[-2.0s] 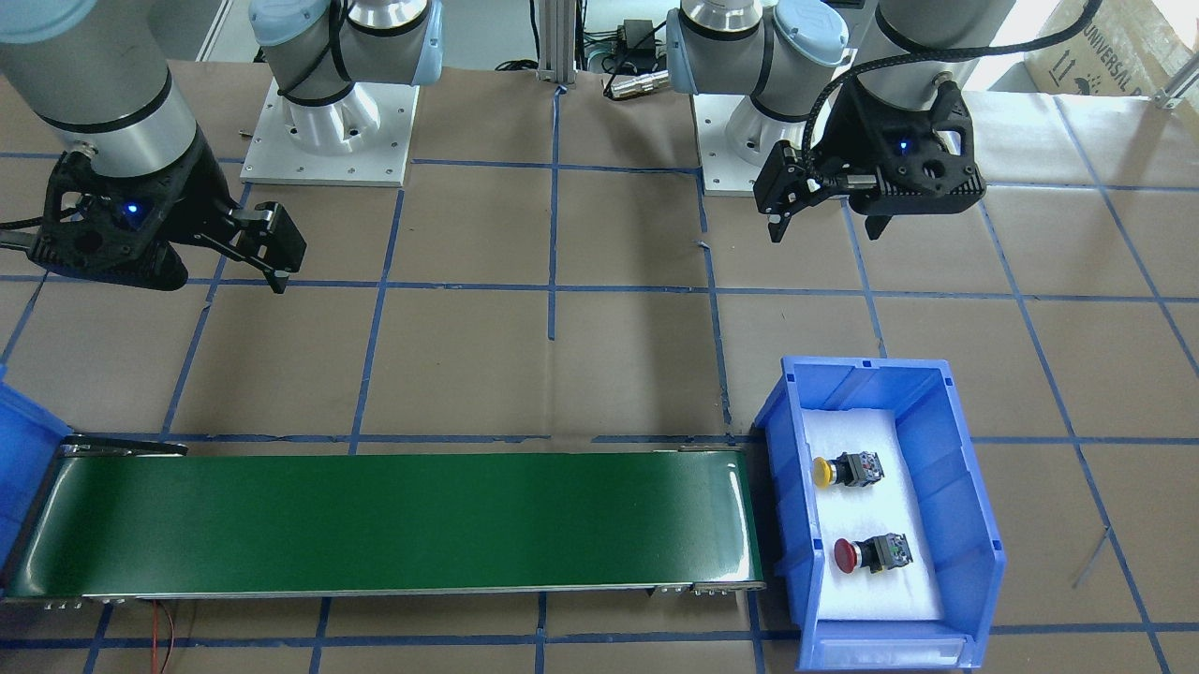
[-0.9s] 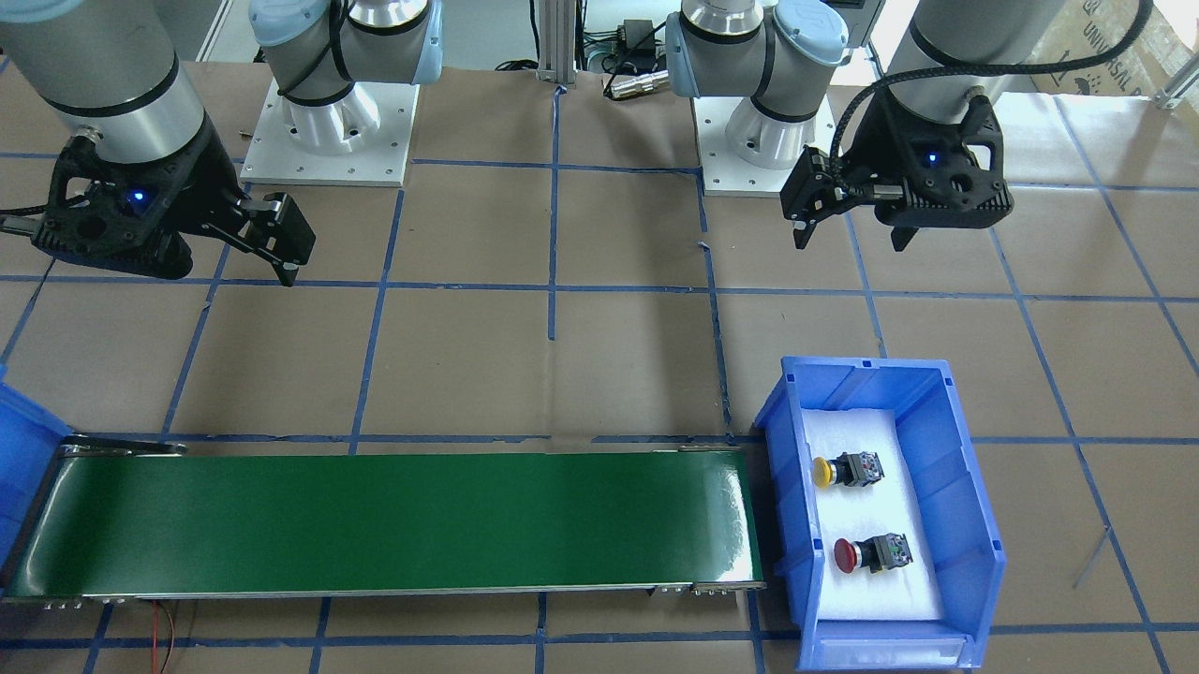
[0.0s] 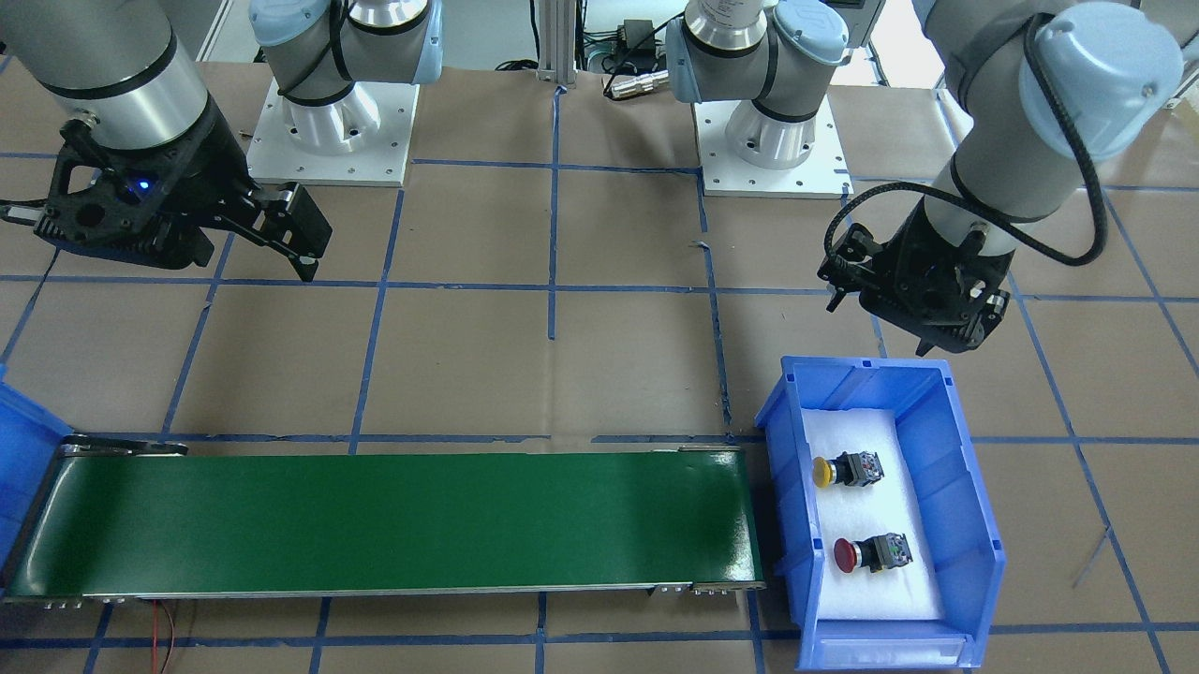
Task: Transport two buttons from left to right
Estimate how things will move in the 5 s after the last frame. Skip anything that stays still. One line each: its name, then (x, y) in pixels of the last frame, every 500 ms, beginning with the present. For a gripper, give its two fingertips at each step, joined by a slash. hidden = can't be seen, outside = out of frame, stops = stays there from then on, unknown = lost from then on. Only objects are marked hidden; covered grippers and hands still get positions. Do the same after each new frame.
yellow push button: (849, 470) (849, 470) (849, 470) (849, 470) (850, 473) (853, 478) (855, 482) (838, 467) (805, 463) (742, 482) (683, 500)
robot's left gripper: (916, 345)/(835, 305) (925, 423)/(867, 359) (900, 490)/(873, 416) (873, 507)/(861, 435) (864, 501)/(853, 433) (862, 499)/(852, 444) (884, 503)/(876, 472) (915, 482)/(905, 447) (798, 476)/(790, 440) (719, 499)/(714, 465) (704, 515)/(699, 480)
robot's right gripper: (309, 274)/(213, 260) (294, 277)/(196, 261) (341, 269)/(243, 258) (355, 272)/(256, 263) (354, 271)/(255, 262) (354, 271)/(257, 262) (339, 242)/(241, 233) (332, 246)/(234, 236) (326, 249)/(228, 239) (328, 249)/(231, 239) (312, 239)/(214, 232)

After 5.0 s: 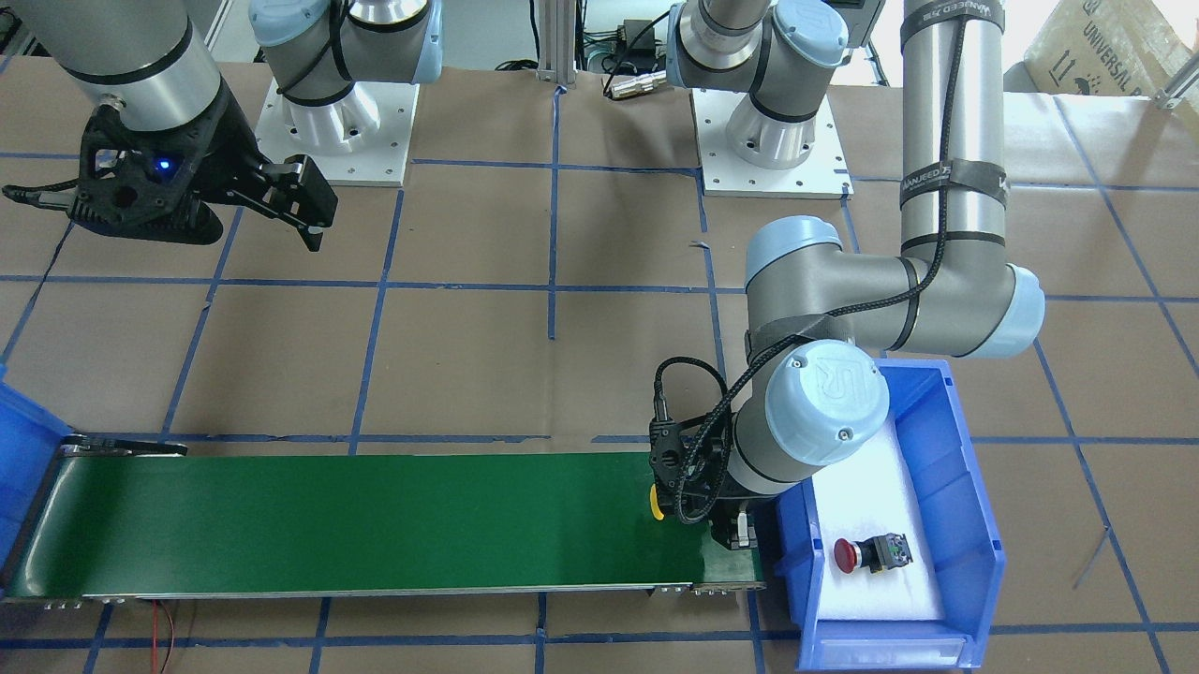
yellow push button: (684, 500) (672, 501) (660, 501) (650, 502) (640, 502) (628, 503) (616, 504) (605, 504) (594, 504) (582, 504) (572, 504)
red push button: (873, 552) (873, 552) (873, 552) (873, 552) (873, 552) (873, 552) (876, 542) (884, 509) (893, 477) (878, 450) (782, 449)
robot's left gripper: (705, 514)/(699, 480) (712, 525)/(700, 457) (798, 478)/(773, 401) (905, 515)/(880, 437) (906, 562)/(887, 487) (897, 586)/(878, 512) (892, 587)/(875, 518) (887, 573)/(879, 540) (912, 538)/(902, 503) (910, 467)/(900, 432) (793, 466)/(785, 431)

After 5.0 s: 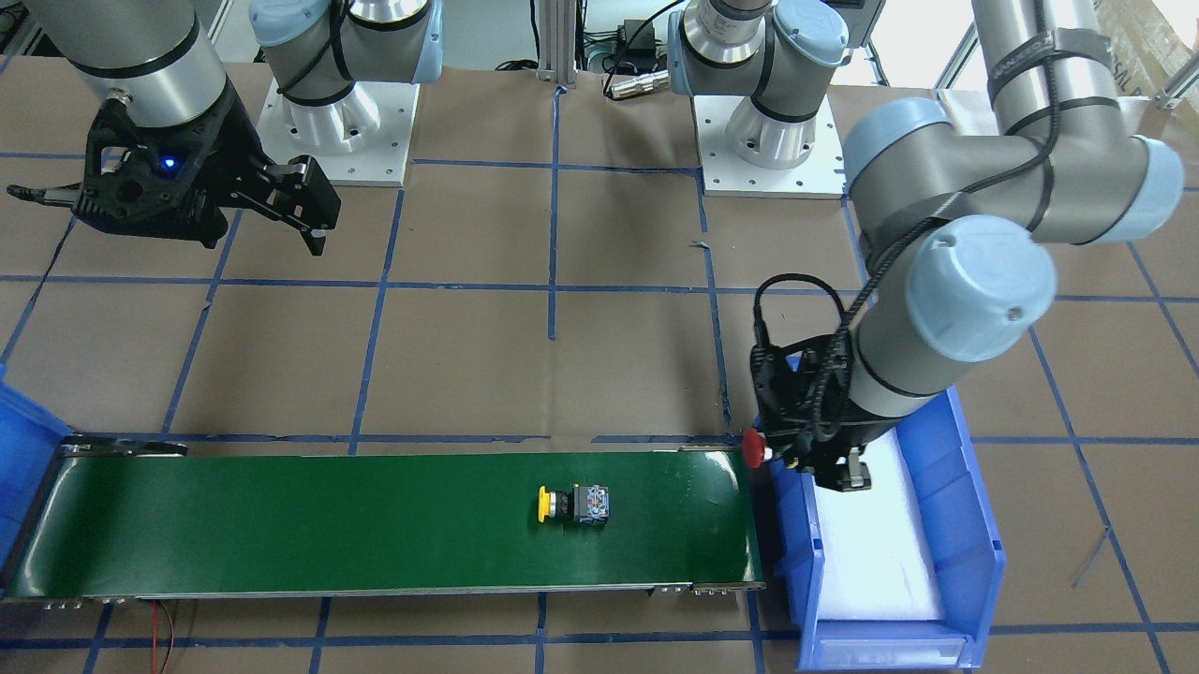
yellow push button: (573, 504) (563, 504) (553, 504) (542, 504) (529, 505) (517, 505) (505, 505) (492, 505) (480, 505) (469, 505) (459, 505)
red push button: (785, 447) (752, 470) (719, 492) (704, 501) (696, 506) (688, 511) (679, 511) (668, 511) (656, 511) (645, 511) (635, 511)
robot's left gripper: (804, 465)/(795, 430) (732, 482)/(725, 448) (727, 512)/(720, 478) (722, 525)/(716, 492) (724, 534)/(714, 485) (739, 511)/(721, 432) (772, 343)/(744, 266) (790, 274)/(737, 209) (820, 239)/(738, 200) (829, 226)/(739, 208) (829, 219)/(739, 206)

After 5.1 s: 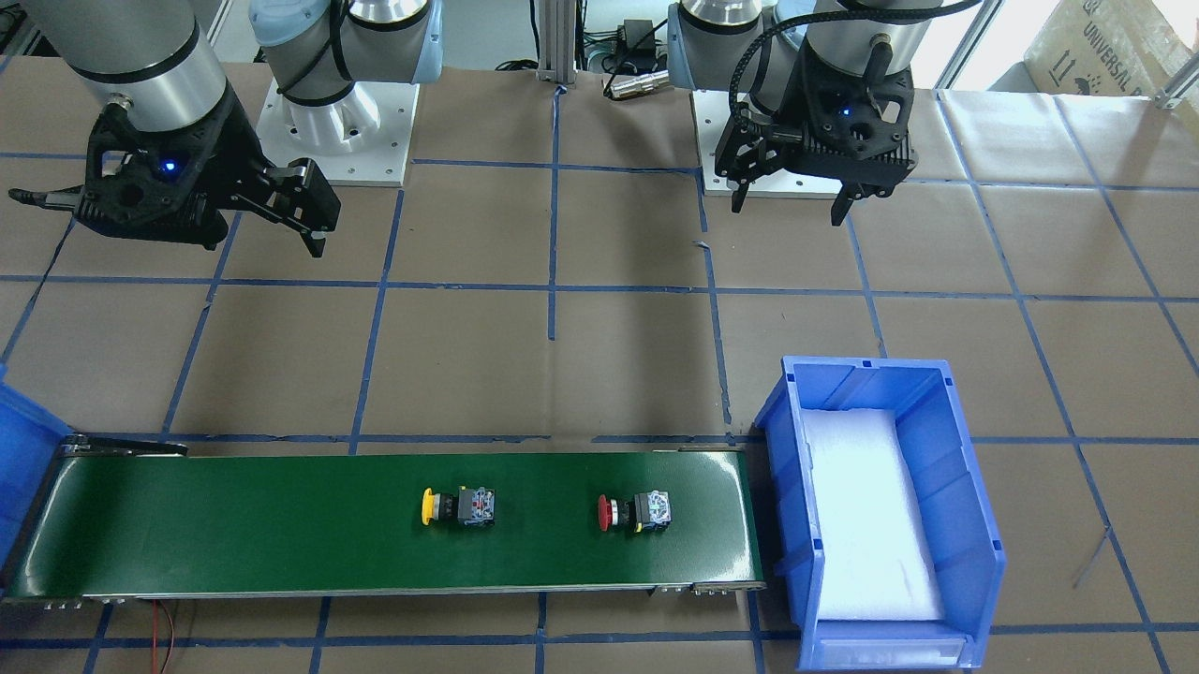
yellow push button: (457, 505) (446, 506) (434, 507) (422, 507) (409, 507) (397, 507) (385, 507) (372, 508) (360, 509) (349, 509) (338, 509)
red push button: (633, 511) (622, 511) (610, 511) (599, 512) (587, 513) (576, 513) (565, 513) (550, 513) (540, 513) (529, 514) (518, 515)
robot's right gripper: (317, 250)/(221, 243) (318, 250)/(221, 243) (318, 250)/(221, 244) (318, 250)/(222, 244) (319, 251)/(222, 244) (318, 256)/(222, 248) (312, 265)/(219, 247) (337, 274)/(248, 261) (342, 351)/(266, 322) (323, 436)/(273, 380) (315, 497)/(284, 428)

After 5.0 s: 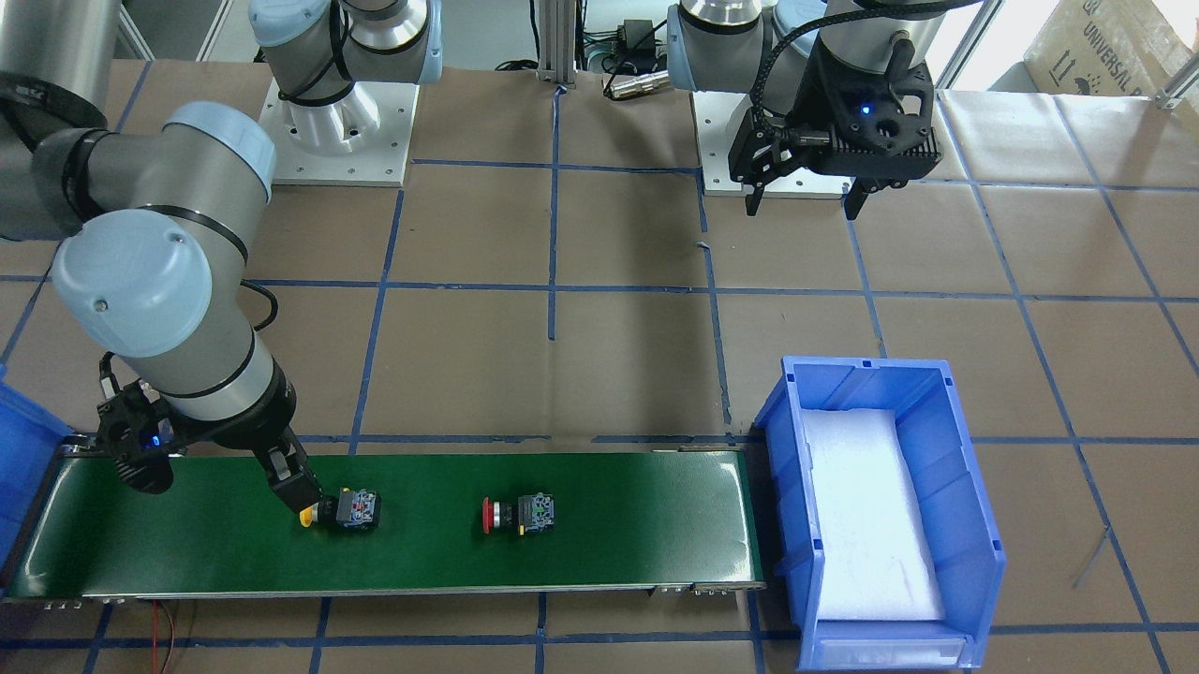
yellow push button: (339, 509) (328, 509) (313, 509) (301, 510) (290, 512) (280, 528) (199, 516) (109, 501) (51, 491) hidden hidden
red push button: (519, 515) (507, 515) (494, 515) (483, 515) (472, 515) (462, 517) (449, 517) (436, 517) (423, 517) (409, 517) (396, 517)
robot's right gripper: (314, 493)/(282, 424) (324, 533)/(301, 462) (333, 537)/(312, 466) (331, 542)/(311, 474) (326, 539)/(313, 489) (321, 535)/(313, 503) (309, 534)/(301, 502) (209, 512)/(196, 480) (65, 468)/(46, 439) outside outside

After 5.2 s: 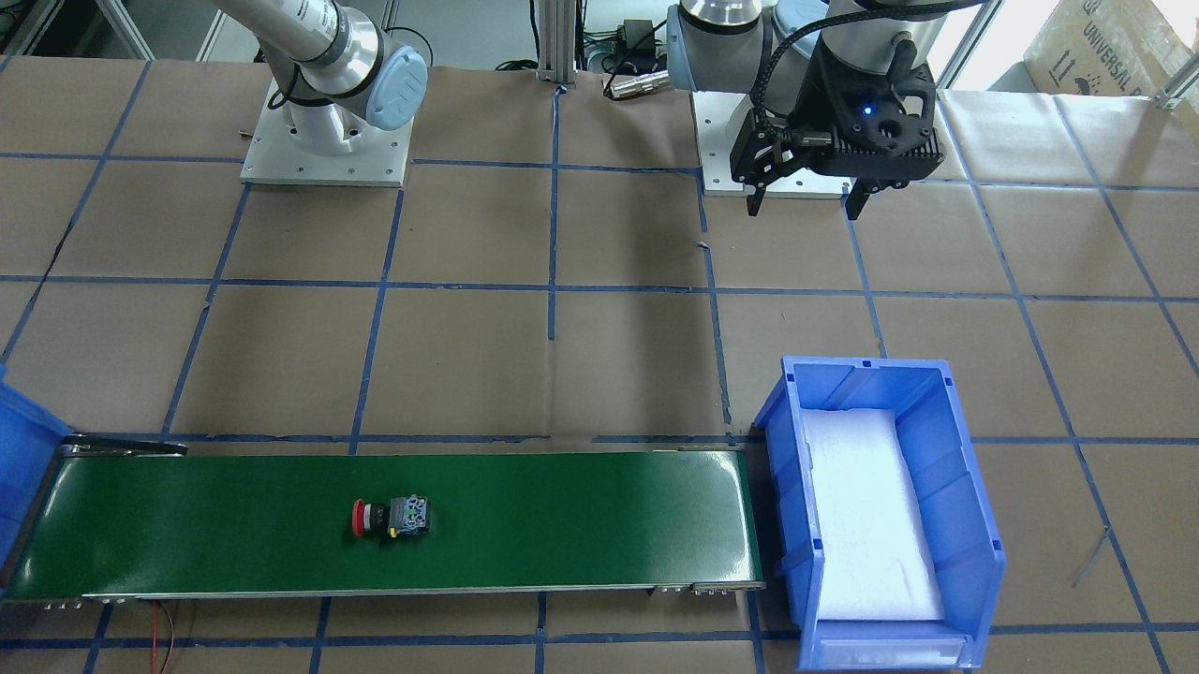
red push button: (390, 517) (379, 518) (368, 518) (354, 519) (339, 519) (325, 519) (312, 519) (301, 519) (289, 520) (273, 513) (256, 507)
robot's right gripper: outside outside outside outside (168, 515)/(122, 451) (250, 531)/(225, 457) (286, 553)/(274, 475) (286, 565)/(275, 492) (275, 556)/(269, 504) (267, 545)/(265, 517) (233, 528)/(230, 500)

